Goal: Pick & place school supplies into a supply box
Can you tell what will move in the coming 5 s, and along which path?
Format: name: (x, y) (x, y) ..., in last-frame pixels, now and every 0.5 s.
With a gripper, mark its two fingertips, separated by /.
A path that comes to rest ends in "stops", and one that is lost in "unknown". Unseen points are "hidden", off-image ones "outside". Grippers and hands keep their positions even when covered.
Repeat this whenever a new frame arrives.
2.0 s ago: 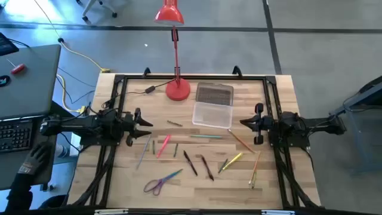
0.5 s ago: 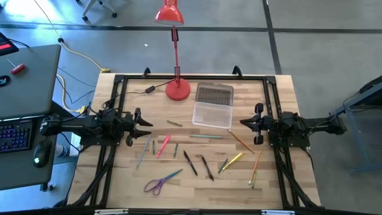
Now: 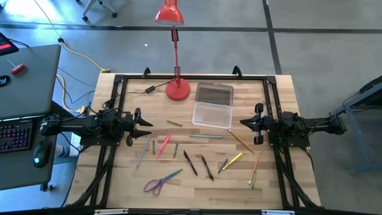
robot's left gripper: (153, 126)/(151, 134) (153, 126)/(151, 134) (153, 126)/(151, 134) (152, 118)/(151, 127) (150, 109)/(152, 117) (151, 110)/(153, 118) (152, 116)/(153, 124) (153, 117)/(153, 125) (151, 110)/(153, 118) stops
robot's right gripper: (240, 122)/(240, 122) (240, 122)/(240, 122) (240, 122)/(240, 122) (240, 122)/(240, 122) (243, 120)/(243, 120) (250, 113)/(250, 113) (250, 101)/(250, 101) (246, 105)/(246, 105) (242, 112)/(242, 112) (236, 113)/(237, 110) (234, 135)/(234, 131)

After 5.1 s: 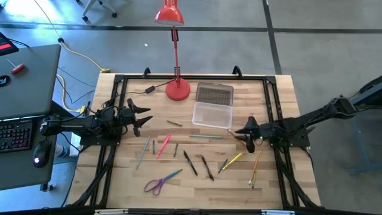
orange pencil: (241, 141) (241, 141) (241, 141) (240, 140) (240, 137) hidden hidden hidden hidden (212, 115) (212, 115)
robot's right gripper: (235, 137)/(236, 133) (236, 135)/(238, 132) (233, 136)/(234, 132) (232, 137)/(234, 133) (228, 141)/(228, 140) (214, 128)/(214, 128) (203, 112)/(203, 112) (201, 114)/(201, 113) (196, 115)/(196, 112) (201, 140)/(202, 137) (205, 143)/(206, 140)

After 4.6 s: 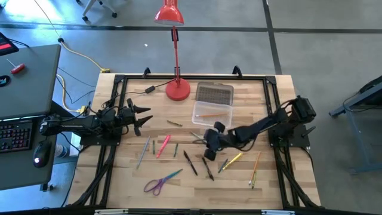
teal pencil: (204, 142) (203, 141) (201, 140) (208, 127) (213, 115) stops
robot's left gripper: (150, 109)/(153, 116) (150, 109)/(153, 116) (149, 106)/(152, 113) (150, 108)/(152, 114) (146, 99)/(149, 105) (145, 107)/(150, 111) (142, 129)/(147, 132) (140, 140)/(146, 144) (141, 146)/(147, 149) (146, 142)/(146, 143) (152, 133)/(152, 133)
robot's right gripper: (203, 141)/(204, 138) (204, 143)/(206, 140) (204, 141)/(204, 141) (199, 123)/(199, 123) (207, 112)/(207, 112) (212, 116)/(213, 116) (210, 116)/(211, 114) (208, 113)/(209, 110) (201, 114)/(203, 110) (201, 115)/(203, 111) (199, 120)/(200, 116)

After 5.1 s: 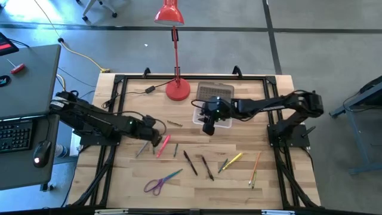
gray-blue pencil: (146, 145) (146, 143) (146, 142) (146, 142) (146, 142) (147, 141) (147, 140) (163, 129) (183, 116) (207, 112) (213, 110)
robot's left gripper: (153, 132)/(153, 132) (152, 138)/(154, 140) (150, 134)/(153, 137) (150, 135)/(153, 138) (149, 135)/(152, 137) (152, 131)/(155, 133) (153, 132)/(154, 132) (162, 127)/(162, 127) (196, 114)/(196, 115) (221, 109)/(222, 110) (223, 109)/(224, 113)
robot's right gripper: (199, 121)/(200, 116) (199, 128)/(199, 123) (197, 124)/(198, 119) (196, 123)/(197, 119) (198, 125)/(198, 120) (201, 127)/(201, 122) (201, 129)/(201, 124) (210, 141)/(209, 136) (224, 150)/(223, 145) (232, 155)/(232, 150) (236, 157)/(236, 153)

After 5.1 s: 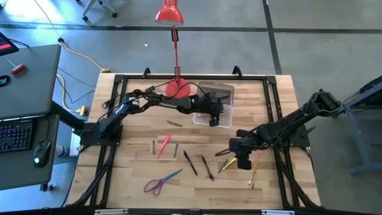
dark blue crayon: (223, 166) (223, 166) (223, 166) (223, 166) (223, 166) (221, 163) (215, 148) (212, 125) (211, 119) (213, 124) (213, 124)
robot's left gripper: (223, 109)/(223, 113) (209, 96)/(210, 100) (178, 95)/(179, 98) (160, 111)/(162, 113) (161, 123)/(163, 125) stops
robot's right gripper: (235, 158)/(235, 153) (228, 152)/(228, 147) (227, 159)/(226, 154) (227, 165)/(224, 161) (222, 170)/(219, 166) (221, 168)/(220, 167) (210, 142)/(210, 142) (210, 116)/(210, 116) (209, 117)/(209, 115) (212, 156)/(210, 153) (204, 167)/(202, 165)

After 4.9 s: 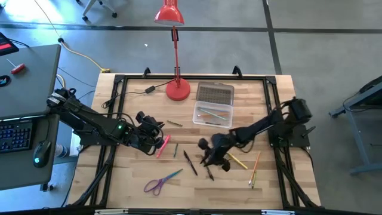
black pen: (207, 168) (207, 168) (211, 168) (215, 167) (215, 142) (212, 116) (212, 109) stops
robot's right gripper: (204, 167)/(202, 164) (205, 162)/(203, 160) (210, 162)/(208, 161) (208, 163)/(208, 163) (210, 127)/(210, 126) (214, 112)/(214, 111) (220, 110)/(220, 108) (226, 120)/(227, 116) (234, 151)/(235, 146) (235, 158)/(236, 154) (233, 159)/(234, 155)

